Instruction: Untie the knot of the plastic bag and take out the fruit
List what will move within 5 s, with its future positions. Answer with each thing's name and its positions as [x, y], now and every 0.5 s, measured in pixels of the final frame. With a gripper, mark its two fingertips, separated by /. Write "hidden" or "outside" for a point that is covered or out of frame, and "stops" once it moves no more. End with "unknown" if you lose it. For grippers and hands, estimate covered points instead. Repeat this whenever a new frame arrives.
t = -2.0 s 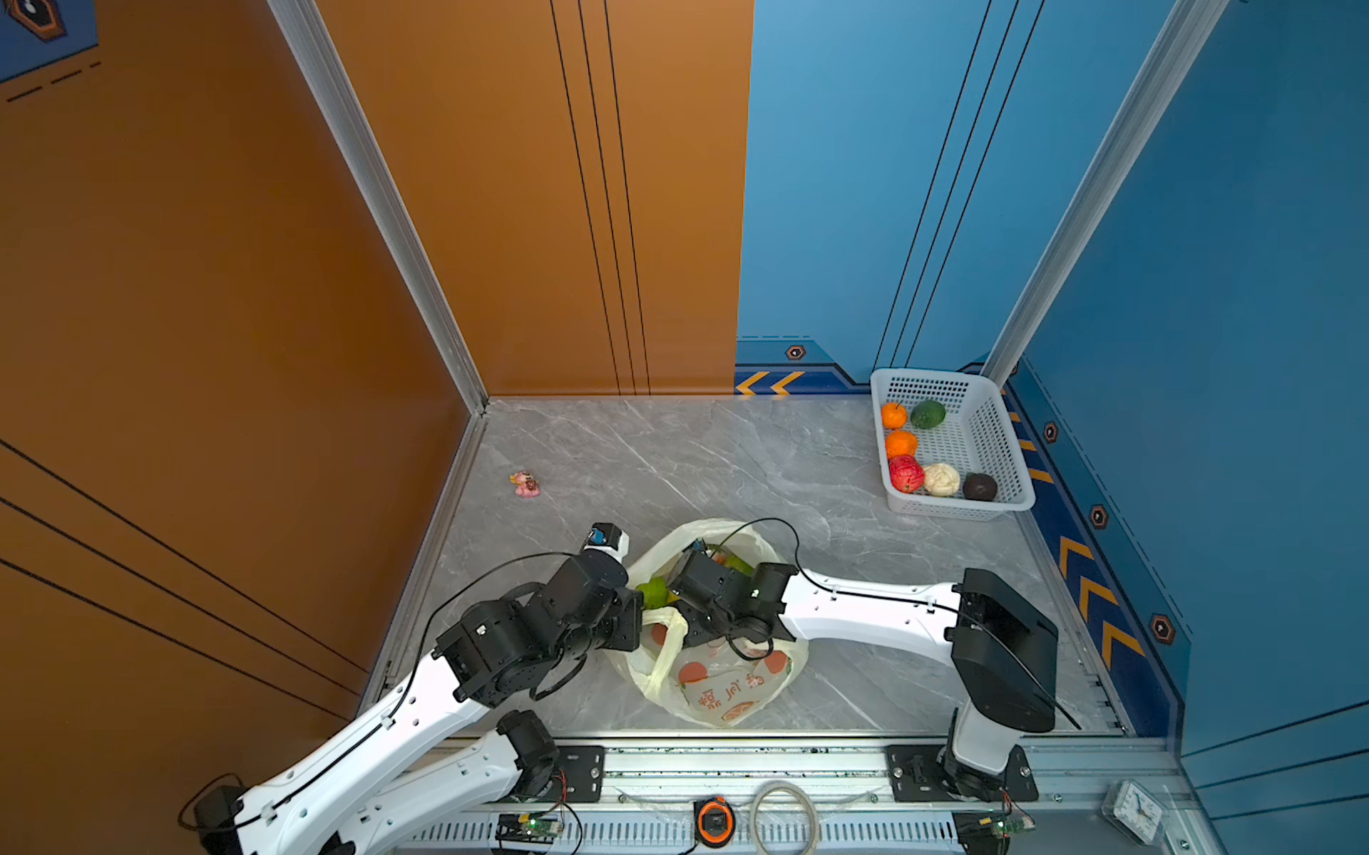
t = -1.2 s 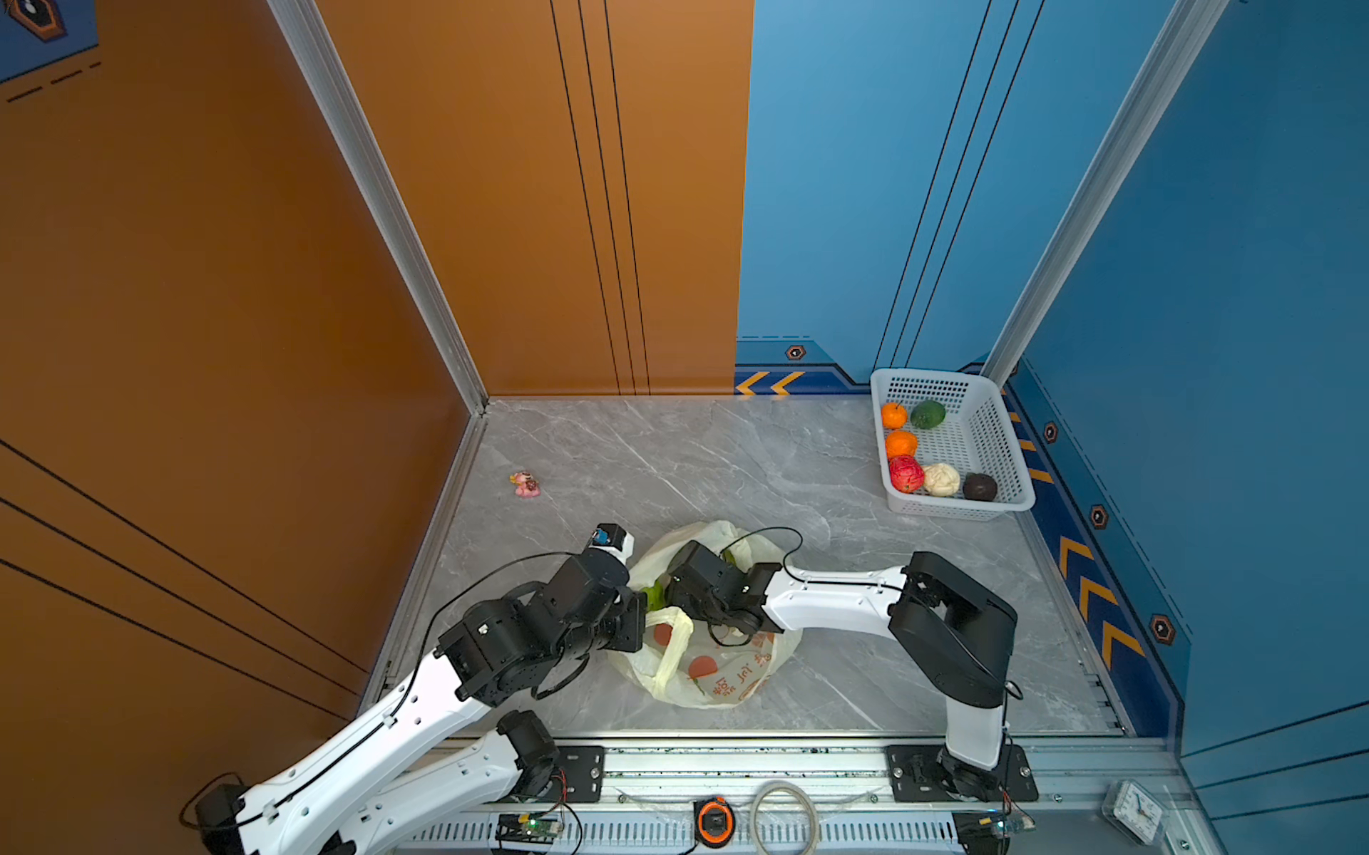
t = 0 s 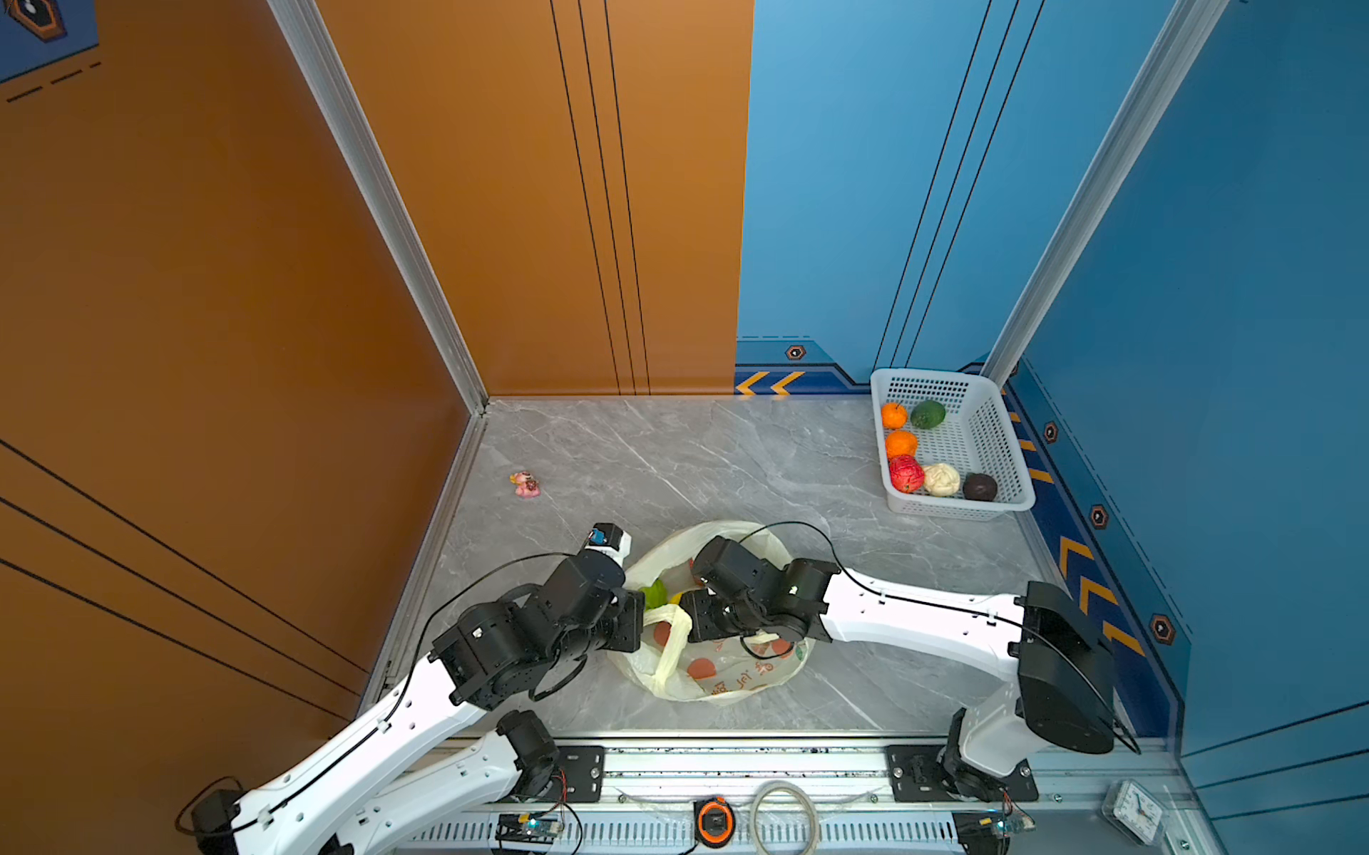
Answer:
yellow lemon: [691, 609] [697, 603] [782, 529] [883, 464] [928, 444] stops
robot's right gripper: [675, 623]/[703, 620] [690, 618]/[718, 612] [761, 531]/[788, 535] [881, 461]/[905, 476] [928, 424]/[951, 440] [923, 430]/[945, 444] [923, 431]/[954, 450] [902, 425]/[937, 443] [790, 477]/[827, 484] [709, 576]/[747, 573] [678, 625]/[714, 614]

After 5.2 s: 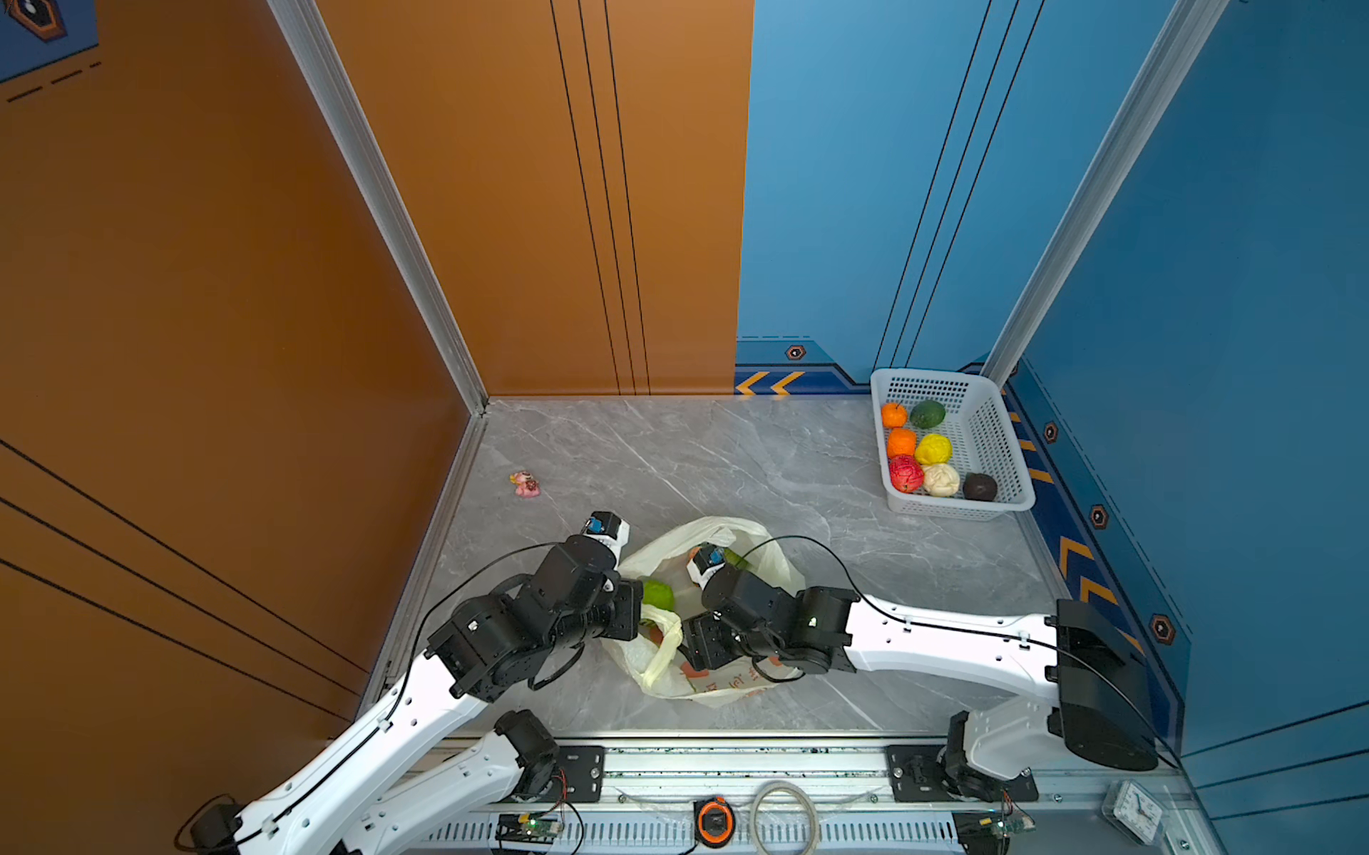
round bright green fruit: [657, 596] [659, 624] [660, 644] [660, 649] [658, 650] [666, 645] [680, 634] [695, 622] [757, 530] [886, 468] [950, 445]
robot's left gripper: [644, 593]/[644, 593] [648, 598]/[648, 598] [657, 624]/[657, 624] [655, 625]/[656, 625] [655, 627]/[655, 627] [653, 628]/[653, 628] [650, 625]/[650, 626] [647, 615]/[647, 615] stops
robot's right gripper: [675, 642]/[710, 628] [665, 646]/[699, 636] [646, 602]/[680, 604] [657, 630]/[699, 626] [651, 639]/[683, 633] [652, 655]/[693, 646] [660, 651]/[698, 643] [678, 630]/[716, 623] [744, 531]/[782, 537] [870, 456]/[905, 477] [936, 432]/[968, 455]

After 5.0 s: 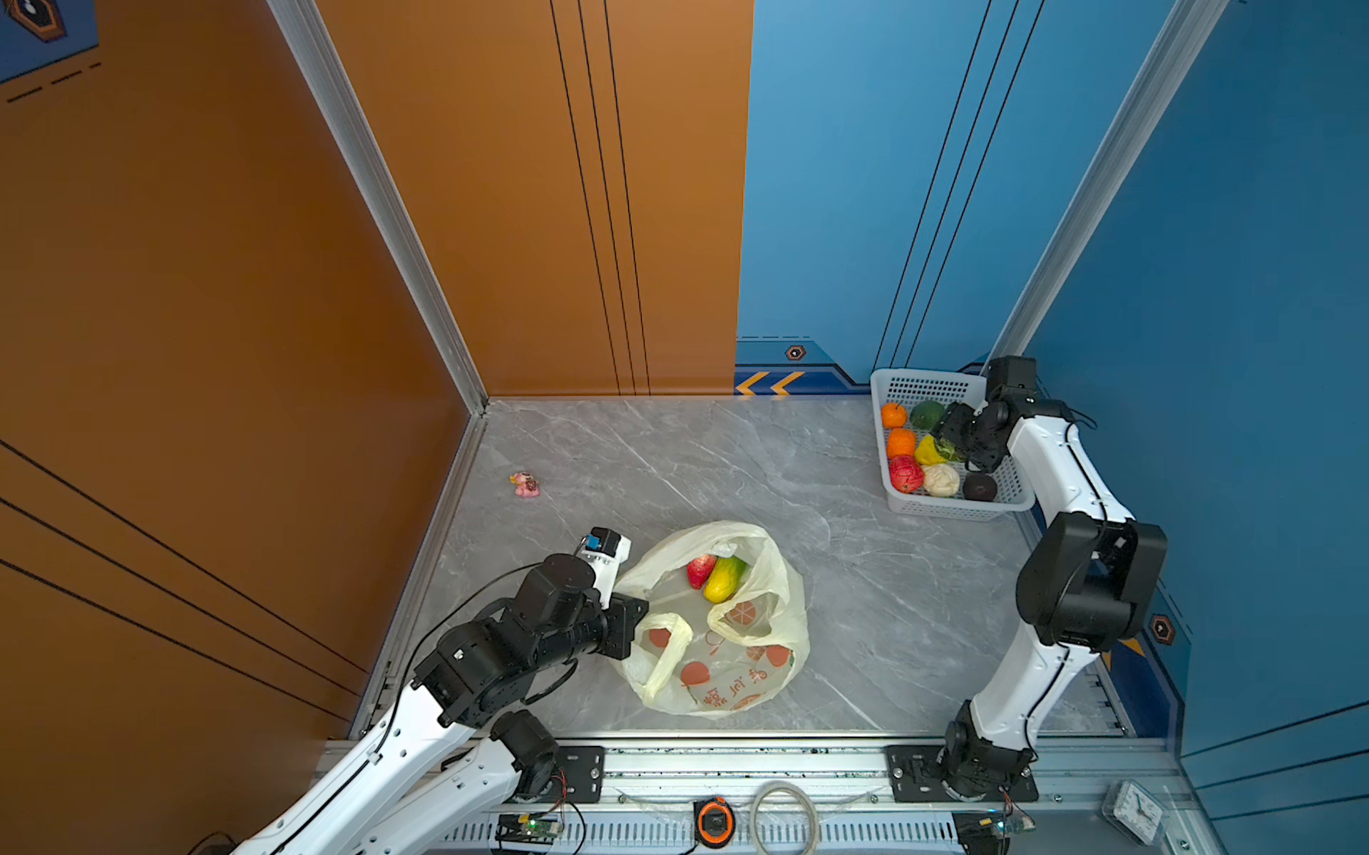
robot's right gripper: [936, 432]/[968, 455] [945, 446]/[979, 470] [951, 441]/[989, 466] [901, 444]/[945, 467] [769, 526]/[815, 536] [710, 586]/[750, 590] [679, 608]/[715, 604] [685, 656]/[720, 643] [662, 656]/[694, 644] [679, 598]/[714, 597] [689, 570]/[724, 575]

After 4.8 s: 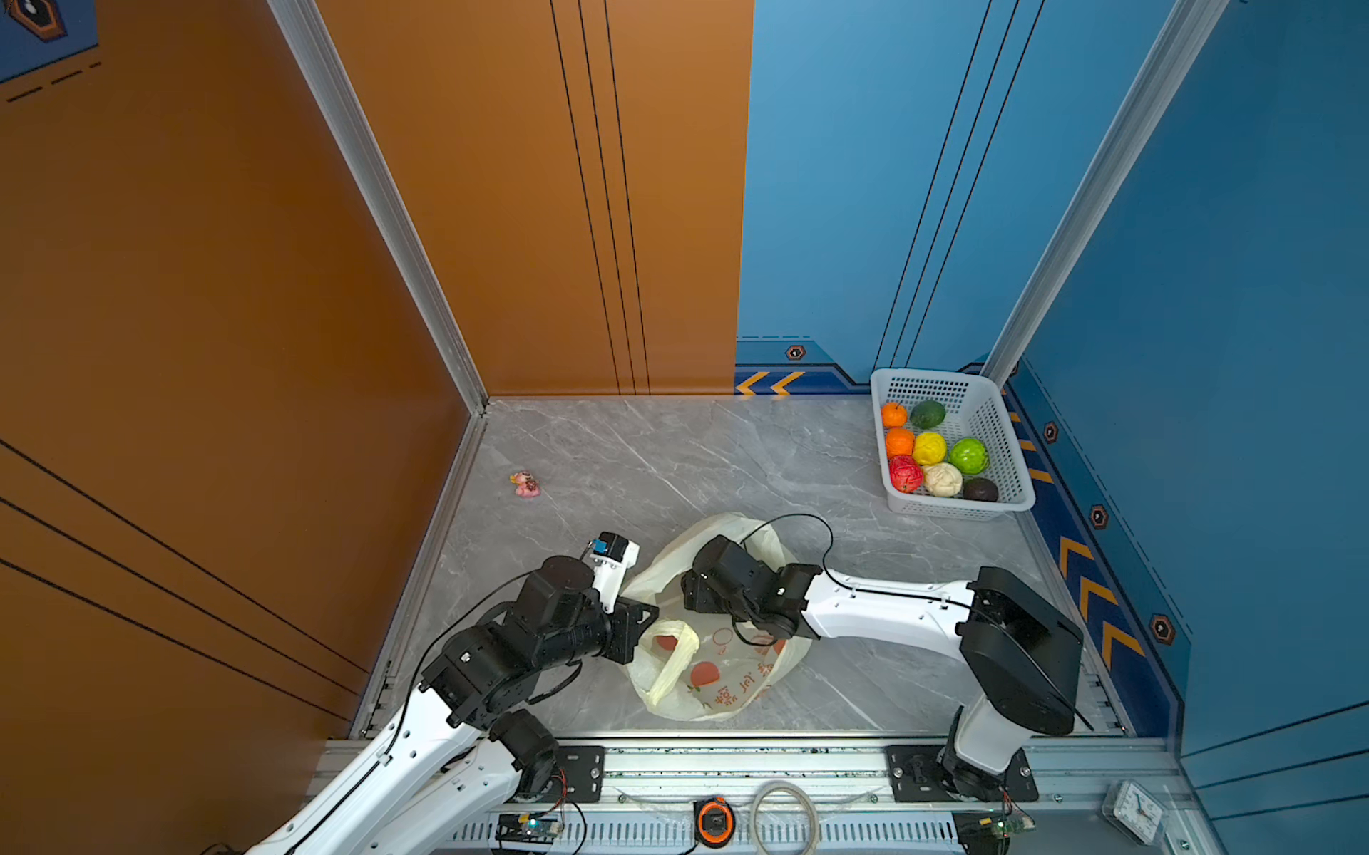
yellow-green mango: hidden hidden hidden hidden hidden [692, 586] [699, 604] [729, 592] [808, 529] [876, 476] [901, 460]
red strawberry-like fruit: hidden [712, 571] [714, 573] [712, 571] [691, 569] stops
robot's right gripper: [684, 582]/[719, 585] [709, 564]/[744, 573] [724, 568]/[759, 578] [726, 567]/[748, 572] [706, 578]/[727, 582] [681, 610]/[703, 610] [692, 632]/[714, 628] [726, 620]/[748, 616] [788, 551]/[810, 555] [872, 483]/[893, 494] [914, 438]/[933, 450]

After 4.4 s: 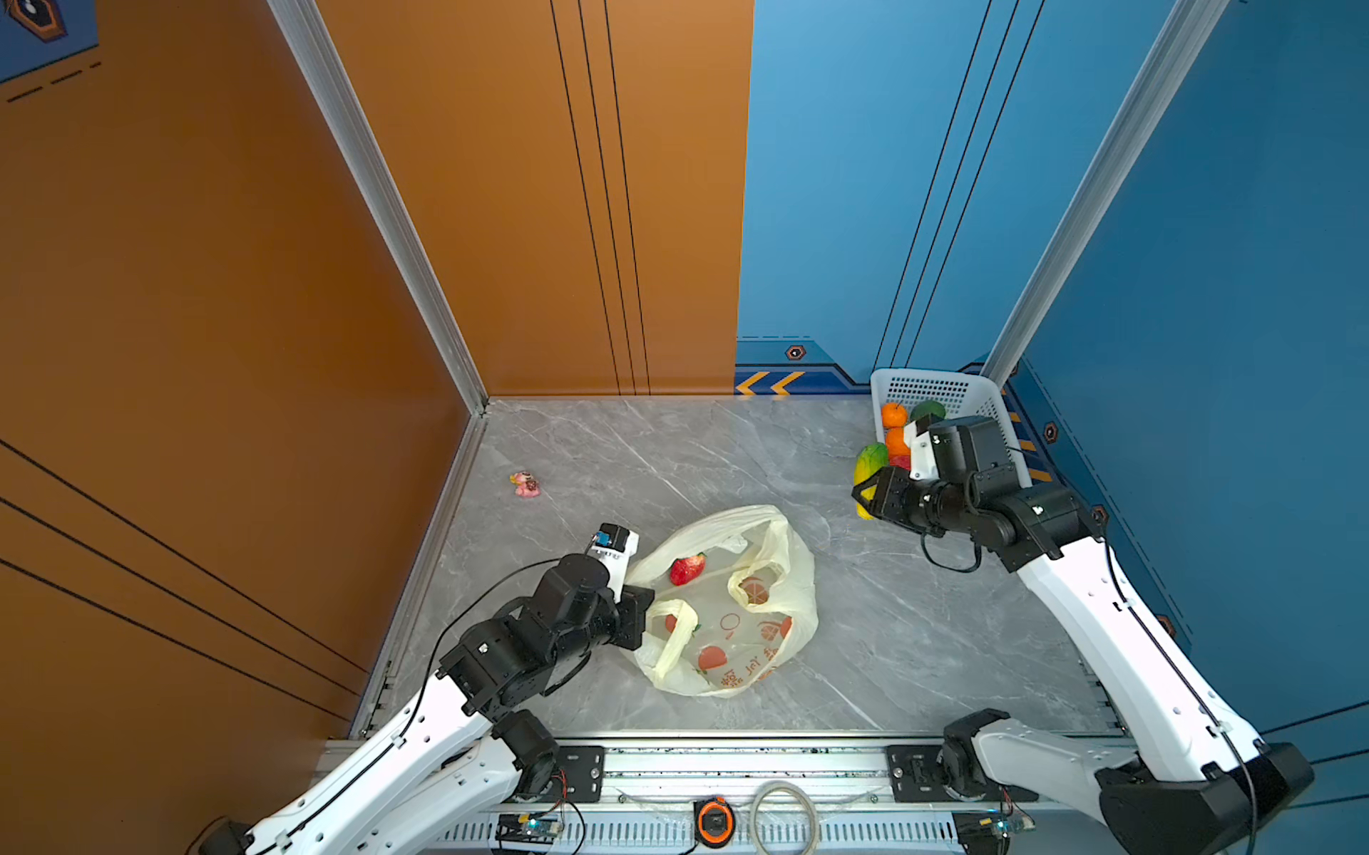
yellow-green mango: [871, 479] [896, 463] [920, 447] [945, 432] [945, 438] hidden [950, 438] stops
robot's right gripper: [855, 493]/[876, 502] [910, 447]/[928, 459] [932, 411]/[950, 421] [930, 420]/[963, 438] [936, 408]/[972, 427] [842, 464]/[881, 477] [740, 575]/[779, 575] [694, 622]/[729, 621] [679, 610]/[709, 617] [683, 572]/[710, 587] [677, 565]/[700, 583]

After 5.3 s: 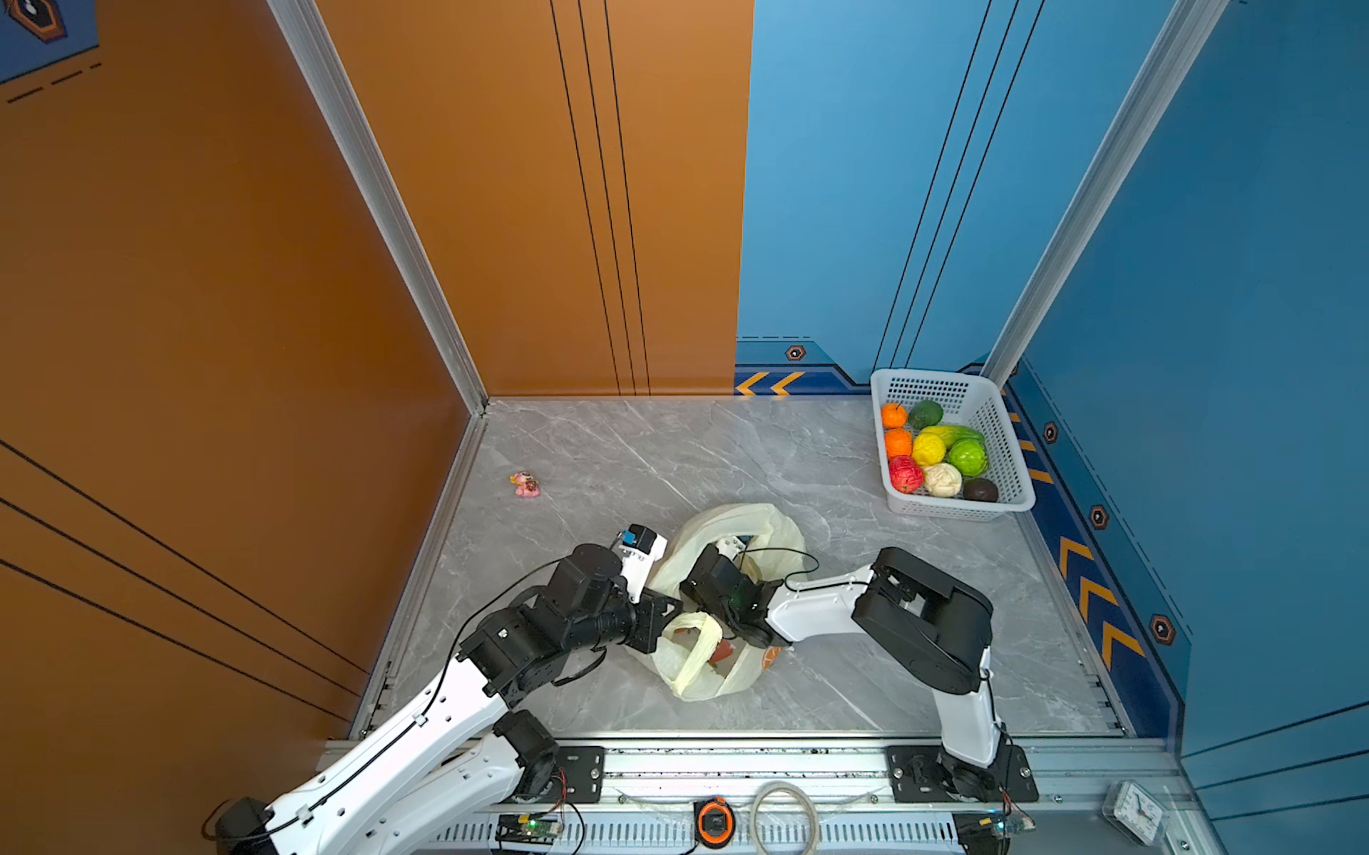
red strawberry-like fruit: hidden hidden [697, 579] [711, 588] [740, 577] [796, 541] [883, 486] [936, 457] [953, 439] stops
robot's left gripper: [682, 606]/[682, 606] [677, 605]/[677, 605] [673, 601]/[673, 601] [666, 593]/[666, 593] [662, 587]/[663, 587] [663, 585]/[663, 585] stops
robot's right gripper: [668, 553]/[690, 572] [676, 555]/[692, 569] [687, 559]/[703, 573] [699, 576]/[718, 587] [719, 590]/[741, 597] [786, 534]/[808, 545] [908, 469]/[926, 488] [949, 446]/[963, 465] [953, 409]/[967, 427] [952, 403]/[975, 431] [959, 413]/[984, 443]

